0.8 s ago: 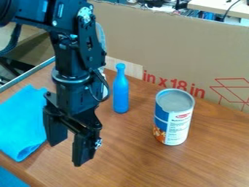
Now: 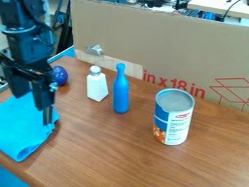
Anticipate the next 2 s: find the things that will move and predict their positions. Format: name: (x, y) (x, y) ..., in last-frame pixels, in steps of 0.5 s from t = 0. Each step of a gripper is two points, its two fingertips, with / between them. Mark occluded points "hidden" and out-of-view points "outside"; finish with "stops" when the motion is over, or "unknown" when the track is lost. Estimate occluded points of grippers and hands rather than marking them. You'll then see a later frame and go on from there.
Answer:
blue cloth: (23, 122) (23, 123) (23, 124) (38, 140) (64, 166)
small black cylinder: (47, 115) (46, 115) (45, 115) (64, 138) (97, 175)
black robot gripper: (23, 95)/(44, 108) (18, 102)/(36, 115) (13, 110)/(28, 123) (26, 132)/(41, 147) (53, 166)/(68, 182)

